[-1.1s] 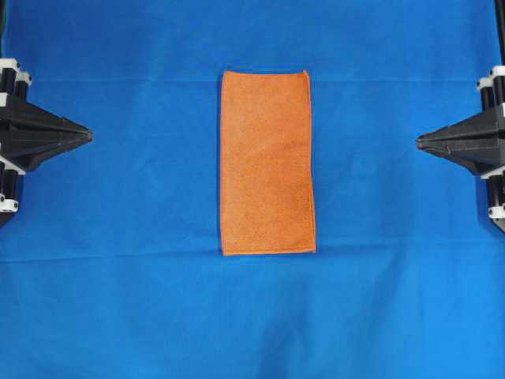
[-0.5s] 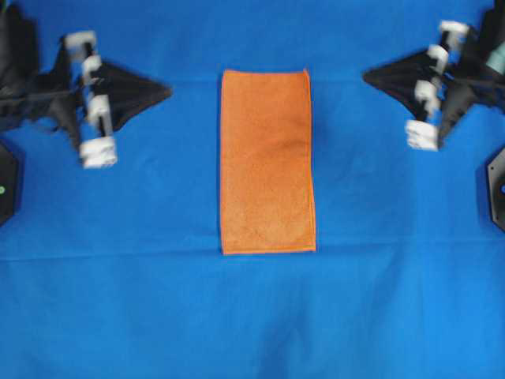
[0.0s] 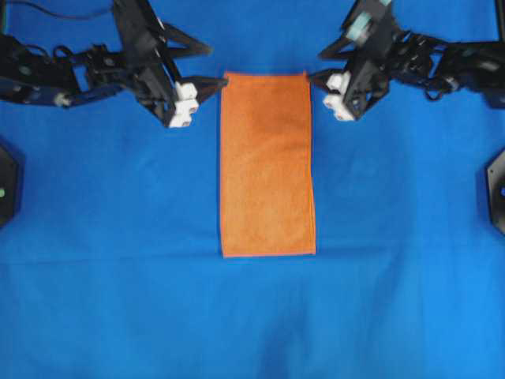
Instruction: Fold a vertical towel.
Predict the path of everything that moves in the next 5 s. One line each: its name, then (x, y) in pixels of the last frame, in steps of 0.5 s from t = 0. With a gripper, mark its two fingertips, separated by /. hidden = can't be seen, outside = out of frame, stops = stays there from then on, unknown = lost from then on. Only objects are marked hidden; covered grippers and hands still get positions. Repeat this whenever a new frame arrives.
orange towel: (267, 166) (267, 165) (267, 163) (265, 148) (262, 133) (261, 147) (260, 160) (260, 167) stops
robot's left gripper: (210, 47)/(230, 84) (223, 58)/(242, 90) (234, 76)/(237, 81) (234, 51)/(237, 56) (236, 31)/(239, 37) (224, 63)/(227, 70) (224, 149)/(225, 156) (224, 191)/(224, 198) (231, 197)/(231, 205) (230, 178)/(228, 221) (208, 158)/(205, 203)
robot's right gripper: (305, 84)/(325, 47) (293, 93)/(312, 59) (296, 79)/(303, 68) (297, 68)/(304, 57) (301, 41)/(308, 29) (296, 71)/(302, 57) (295, 154)/(297, 139) (297, 191)/(298, 175) (295, 195)/(296, 180) (295, 208)/(297, 164) (314, 188)/(314, 137)

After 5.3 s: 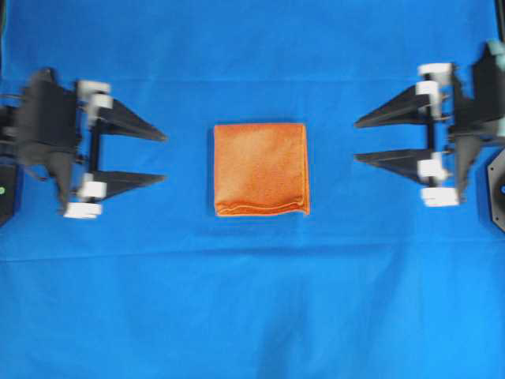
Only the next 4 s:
robot's left gripper: (168, 137)/(165, 185) (91, 133)/(87, 180) (79, 140)/(74, 184) stops
robot's right gripper: (354, 171)/(355, 116) (422, 170)/(422, 117) (424, 175)/(424, 124) stops

